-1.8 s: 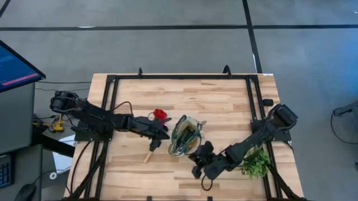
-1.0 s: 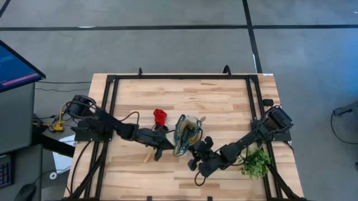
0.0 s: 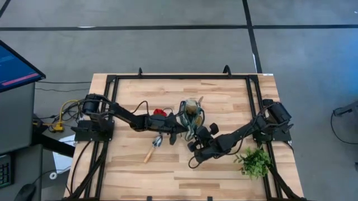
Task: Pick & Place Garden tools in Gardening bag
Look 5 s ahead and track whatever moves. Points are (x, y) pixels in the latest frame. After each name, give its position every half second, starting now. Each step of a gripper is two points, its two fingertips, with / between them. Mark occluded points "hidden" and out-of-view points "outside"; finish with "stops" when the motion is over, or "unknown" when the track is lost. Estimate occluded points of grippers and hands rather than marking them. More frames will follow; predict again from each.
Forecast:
robot's left gripper: (187, 131)/(187, 131) (186, 131)/(186, 131) (160, 136)/(160, 136) (152, 146)/(152, 146) (150, 147)/(150, 147) (147, 153)/(147, 153) (147, 155)/(148, 158) (147, 154)/(150, 159) (148, 155)/(150, 158) (149, 154)/(150, 156) (152, 152)/(152, 154)
robot's right gripper: (194, 130)/(194, 130) (198, 143)/(198, 143) (208, 157)/(208, 157) (209, 159)/(209, 159) stops

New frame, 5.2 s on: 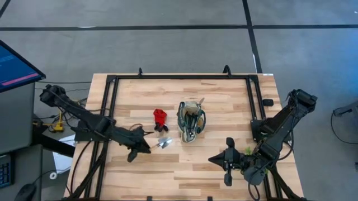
trowel with wooden handle: (160, 145) (160, 138) (165, 133) (169, 129) (170, 128) (171, 128) (173, 128) (175, 129) (177, 128) (180, 123) (181, 118)
robot's left gripper: (151, 150)/(151, 152) (156, 141)/(155, 144) (164, 137)/(163, 140) (167, 133)/(166, 135) (167, 132)/(167, 134) (168, 132)/(168, 135) (171, 134)/(171, 136) (172, 134)/(172, 136) (171, 133)/(171, 136) (167, 129)/(167, 133) (167, 129)/(166, 133)
robot's right gripper: (209, 160)/(209, 160) (204, 152)/(204, 152) (194, 145)/(194, 145) (186, 136)/(186, 136) (180, 130)/(180, 130) (178, 130)/(179, 124) (177, 129)/(179, 122) (178, 126)/(178, 125) (180, 125)/(180, 125) (182, 121)/(182, 121) (182, 115)/(182, 115)

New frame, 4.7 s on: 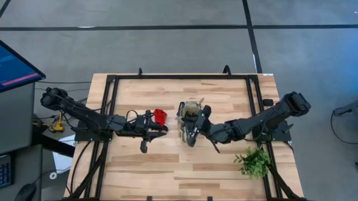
trowel with wooden handle: (181, 119) (180, 118) (180, 116) (181, 118) (182, 122) (183, 127) (184, 131) (183, 133) (182, 136) stops
robot's right gripper: (182, 118)/(182, 118) (182, 113)/(182, 113) (177, 116)/(177, 116) (182, 117)/(182, 117) (184, 123)/(184, 123) (185, 127)/(185, 127) (185, 127)/(185, 127) (183, 129)/(183, 129) (181, 133)/(181, 133) (180, 136)/(180, 135) (181, 139)/(183, 133)

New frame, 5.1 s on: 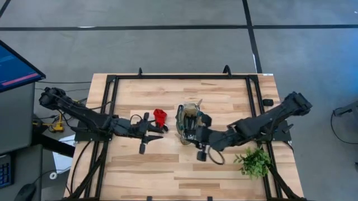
red and black gloves: (161, 120) (161, 120) (161, 120) (161, 120) (160, 120) (160, 120) (160, 121) (162, 117) (162, 112) (176, 115) (186, 117)
robot's left gripper: (164, 132)/(164, 136) (157, 118)/(158, 120) (157, 116)/(158, 120) (158, 116)/(159, 124) (157, 110)/(158, 117) (158, 113)/(159, 119) (158, 117)/(158, 120) (159, 115)/(159, 115) (158, 110)/(158, 110) (169, 114)/(169, 115) (181, 113)/(181, 113)
robot's right gripper: (185, 139)/(186, 134) (202, 144)/(202, 144) (204, 157)/(204, 157) (207, 162)/(207, 162) stops

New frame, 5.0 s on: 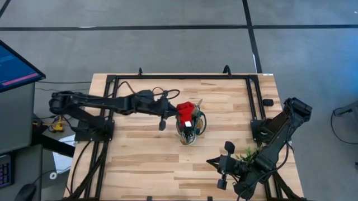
red and black gloves: (186, 117) (190, 119) (190, 119) (189, 125) stops
robot's left gripper: (181, 113)/(181, 113) (186, 114)/(186, 114) (186, 114)/(186, 114) (186, 109)/(186, 115) (185, 108)/(185, 115) (168, 114)/(168, 114) (153, 118)/(153, 118) (137, 116)/(137, 116) (130, 122)/(130, 122) (126, 113)/(126, 113) (128, 124)/(128, 124)
robot's right gripper: (207, 161)/(207, 161) (207, 161)/(207, 161) (207, 161)/(207, 161) (207, 161)/(207, 161) (207, 161)/(207, 161) (201, 156)/(201, 156) (195, 140)/(195, 140) (203, 124)/(203, 124) (224, 116)/(224, 116) (233, 113)/(233, 113) (235, 111)/(235, 111)

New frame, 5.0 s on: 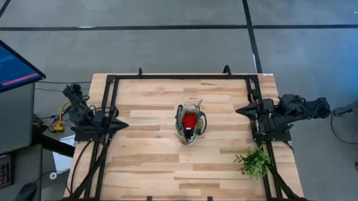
robot's left gripper: (128, 124)/(128, 124) (142, 115)/(142, 115) (128, 109)/(128, 109) (131, 116)/(131, 116) (137, 121)/(137, 121) (141, 126)/(141, 126) stops
robot's right gripper: (235, 111)/(235, 111) (236, 110)/(236, 110) (241, 109)/(241, 109) (248, 112)/(248, 112) (230, 121)/(230, 121) (226, 124)/(226, 124) stops

